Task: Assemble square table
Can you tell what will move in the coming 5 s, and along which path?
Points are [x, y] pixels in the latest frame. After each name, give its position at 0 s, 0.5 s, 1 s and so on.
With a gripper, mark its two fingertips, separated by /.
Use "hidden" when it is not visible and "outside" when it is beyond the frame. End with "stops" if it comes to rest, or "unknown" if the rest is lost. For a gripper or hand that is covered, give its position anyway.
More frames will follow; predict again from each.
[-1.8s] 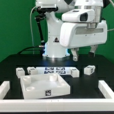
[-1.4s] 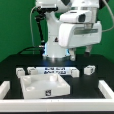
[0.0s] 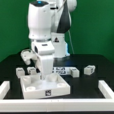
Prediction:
white square tabletop: [44, 85] [45, 85] [46, 85] [48, 86] [59, 88] [75, 91] [81, 91] stops
gripper: [42, 79]/[38, 73] [41, 83]/[37, 76] [39, 80]/[38, 79] [39, 80]/[38, 79] [55, 82]/[55, 82] [72, 84]/[72, 83] [77, 84]/[77, 83] [78, 87]/[76, 81] [78, 88]/[76, 79] [78, 86]/[76, 77] [81, 71]/[84, 65]

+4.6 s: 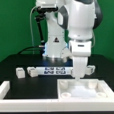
gripper: [78, 82]/[76, 74] [81, 70]/[85, 65] [79, 70]/[88, 66] [78, 68]/[92, 67] [81, 66]/[95, 68] [81, 67]/[94, 68] [80, 68]/[92, 69] [80, 68]/[93, 69] [83, 69]/[96, 71] [87, 69]/[94, 71] [88, 70]/[93, 70]

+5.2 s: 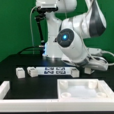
white table leg with tags: [90, 69] [84, 55] [82, 58] [85, 54] [92, 54] [102, 56] [98, 58] [99, 59] [100, 72] [100, 80] [102, 81]
gripper: [87, 69]/[93, 70] [81, 55]/[87, 55] [80, 59]/[86, 59] [79, 53]/[86, 52] [87, 51]/[95, 51] [98, 52]/[106, 51] [93, 53]/[102, 53] [95, 54]/[104, 54] [95, 68]/[105, 68] [96, 74]/[105, 74] [99, 76]/[108, 75]

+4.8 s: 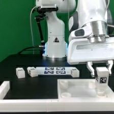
white table leg with tags: [102, 81] [103, 83] [102, 84] [102, 83] [102, 83] [102, 83] [102, 83] [102, 83] [102, 84] [103, 84] [103, 84]
gripper: [97, 76]/[106, 75] [99, 77]/[108, 77] [97, 79]/[107, 78] [94, 80]/[109, 79] [91, 80]/[112, 79] [89, 76]/[109, 75] [92, 79]/[112, 78] [94, 80]/[109, 80] [97, 80]/[106, 80] [99, 79]/[104, 81] [100, 79]/[106, 82]

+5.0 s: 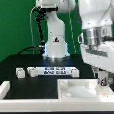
gripper: [100, 79]/[106, 82] [94, 80]/[113, 82] [95, 81]/[113, 81] [99, 81]/[108, 82] [99, 81]/[104, 84] [97, 80]/[108, 85] [92, 81]/[112, 84] [94, 82]/[113, 83] [98, 82]/[107, 83] [96, 81]/[100, 84] [96, 80]/[104, 84]

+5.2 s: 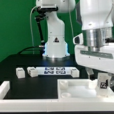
gripper: [95, 80]/[108, 85] [93, 81]/outside [99, 81]/[109, 82] [99, 81]/[105, 83] [102, 81]/[105, 85] [97, 81]/[112, 85] [91, 82]/[113, 83] [96, 82]/[106, 83] [96, 82]/[101, 84] [99, 81]/[99, 84] [98, 80]/[109, 85]

